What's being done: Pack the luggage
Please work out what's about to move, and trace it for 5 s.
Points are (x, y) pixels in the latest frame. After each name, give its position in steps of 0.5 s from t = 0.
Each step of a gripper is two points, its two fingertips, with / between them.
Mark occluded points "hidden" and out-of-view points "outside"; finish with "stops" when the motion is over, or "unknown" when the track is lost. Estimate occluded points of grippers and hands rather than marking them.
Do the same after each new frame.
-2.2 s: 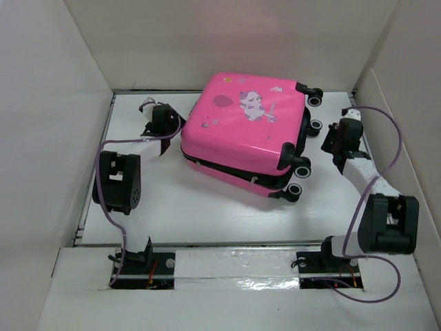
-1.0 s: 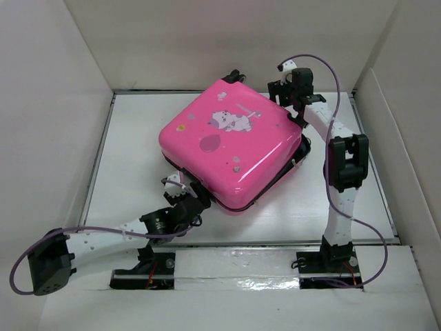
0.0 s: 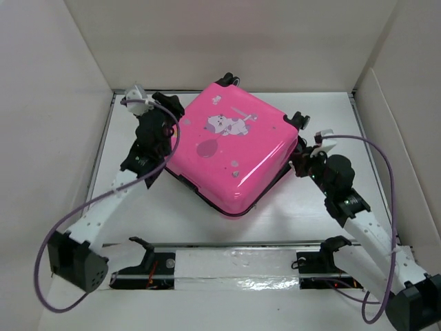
pink suitcase: (229, 146) (229, 146) (232, 147) (242, 151) (250, 153) stops
robot's left gripper: (165, 104)/(175, 96) (160, 106)/(170, 99) (172, 122)/(181, 116) (165, 147)/(174, 140) (185, 183)/(197, 178) (167, 159)/(185, 147) (164, 119)/(178, 103) (172, 122)/(186, 105) (179, 125)/(191, 110) (183, 118)/(188, 111) (183, 108)/(188, 99)
robot's right gripper: (292, 153)/(292, 153) (296, 172)/(296, 172) (285, 171)/(285, 171) (291, 153)/(295, 153) (294, 126)/(309, 125) (285, 101)/(306, 99) (280, 130)/(291, 128) (276, 140)/(292, 134) (314, 131)/(326, 132) (324, 138)/(336, 142) (326, 138)/(343, 145)

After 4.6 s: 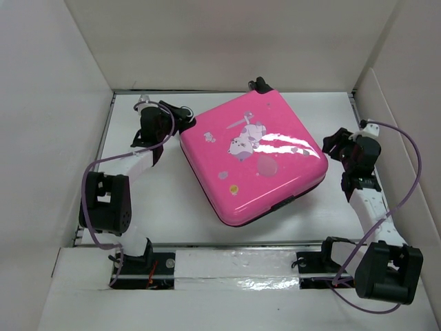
pink suitcase: (252, 155) (253, 152) (256, 153) (259, 162) (249, 162) (249, 169) (248, 170) (248, 170) (247, 170) (235, 161) (217, 143)
robot's left gripper: (183, 118)/(188, 110) (184, 106)/(189, 98) (186, 105)/(190, 96) (194, 104)/(196, 94) (186, 101)/(186, 91) (178, 131)/(178, 121) (166, 130)/(174, 111) (155, 153)/(156, 152) (187, 185)/(188, 184) (184, 171)/(185, 170) (165, 114)/(165, 113)
robot's right gripper: (325, 138)/(336, 142) (326, 137)/(343, 145) (322, 138)/(340, 146) (315, 138)/(332, 146) (307, 139)/(325, 144) (303, 141)/(321, 146) (302, 142)/(318, 147) (305, 147)/(315, 150) (307, 153)/(311, 154) (291, 151)/(295, 151) (262, 151)/(267, 152)

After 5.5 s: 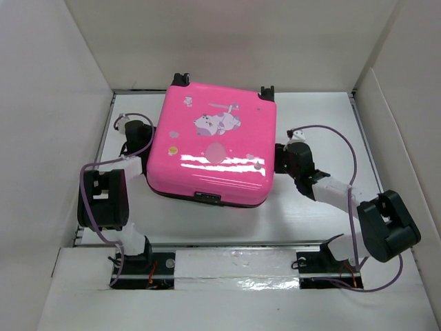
pink suitcase: (212, 143) (203, 143) (203, 148) (203, 148) (203, 148) (200, 145) (200, 145) (200, 145) (200, 144) (199, 141) (199, 140)
robot's left gripper: (164, 129)/(164, 128) (155, 127)/(156, 126) (156, 130)/(156, 128) (136, 92)/(137, 90) (168, 137)/(169, 136) (214, 139)/(215, 139) (196, 191)/(197, 191) (195, 204)/(196, 204) (197, 201)/(198, 201) (202, 199)/(203, 199) (219, 195)/(220, 196)
robot's right gripper: (263, 160)/(270, 160) (256, 169)/(268, 169) (257, 173)/(267, 171) (268, 176)/(270, 175) (251, 204)/(251, 204) (242, 198)/(242, 198) (272, 175)/(272, 175) (260, 182)/(265, 177) (253, 184)/(257, 179) (251, 182)/(251, 182) (252, 184)/(254, 182)

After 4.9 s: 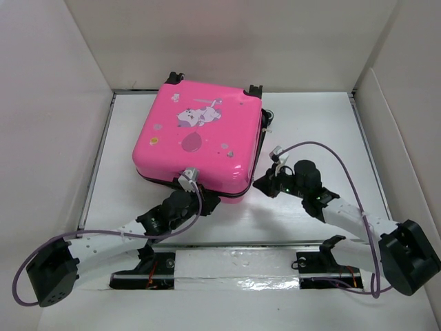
pink suitcase: (199, 140) (199, 140) (199, 140) (199, 140) (199, 140) (200, 139) (206, 133) (212, 130) (220, 133) (228, 135) (241, 136)
robot's left gripper: (218, 197)/(219, 197) (218, 194)/(219, 194) (218, 195)/(220, 195) (218, 195)/(220, 195) (219, 195)/(220, 195) (224, 193)/(225, 193) (237, 189)/(238, 189) (232, 177)/(249, 180) (160, 148)/(167, 143) (163, 169)/(165, 166) (189, 168)/(191, 166)
robot's right gripper: (252, 184)/(253, 182) (253, 182)/(255, 180) (250, 190)/(255, 185) (249, 186)/(257, 180) (251, 181)/(252, 180) (250, 188)/(250, 188) (243, 196)/(243, 196) (255, 185)/(255, 185) (276, 182)/(276, 182) (282, 184)/(282, 184) (261, 191)/(261, 191)

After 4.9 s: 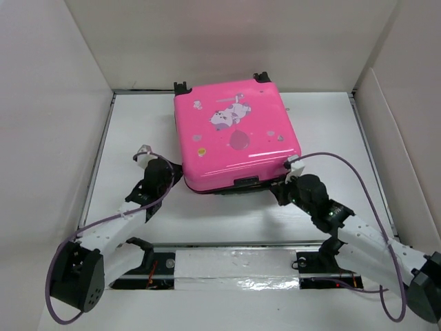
pink suitcase: (236, 136) (255, 138) (266, 139) (273, 140) stops
robot's left gripper: (179, 168)/(182, 166) (206, 170)/(208, 168) (189, 166)/(207, 155) (191, 116)/(206, 102) (202, 112)/(213, 98) (209, 105)/(214, 97) (208, 103)/(212, 96) (210, 98)/(215, 90) (213, 101)/(217, 94) (183, 121)/(193, 107) (235, 179)/(236, 179)
robot's right gripper: (269, 188)/(269, 188) (237, 200)/(237, 200) (248, 199)/(248, 199) (276, 200)/(276, 200) (276, 202)/(276, 202) (276, 202)/(276, 202) (276, 202)/(276, 202) (276, 200)/(276, 200) stops

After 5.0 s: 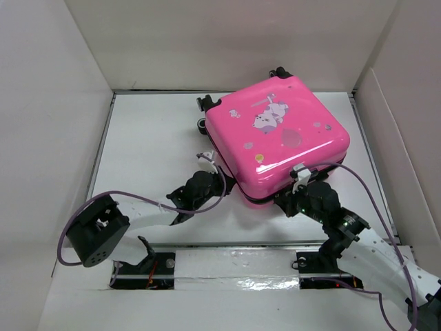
pink suitcase: (276, 139) (279, 136) (285, 134) (289, 133) (289, 133) (290, 133) (290, 133) (290, 133) (290, 133) (273, 131) (274, 131)
robot's left gripper: (235, 179)/(236, 179) (245, 180)/(246, 180) (258, 189)/(259, 189) (203, 143)/(219, 136) (207, 108)/(222, 96) (216, 107)/(226, 97) (215, 96)/(216, 95) (214, 111)/(226, 98) (222, 109)/(225, 98) (208, 119)/(208, 108) (210, 149)/(214, 142)
robot's right gripper: (274, 198)/(274, 198) (270, 203)/(270, 203) (260, 198)/(260, 198) (269, 197)/(269, 197) (267, 198)/(267, 198) (264, 199)/(264, 199) (267, 199)/(267, 199) (266, 199)/(266, 199) (265, 199)/(265, 199) (268, 198)/(268, 198) (276, 182)/(276, 182)

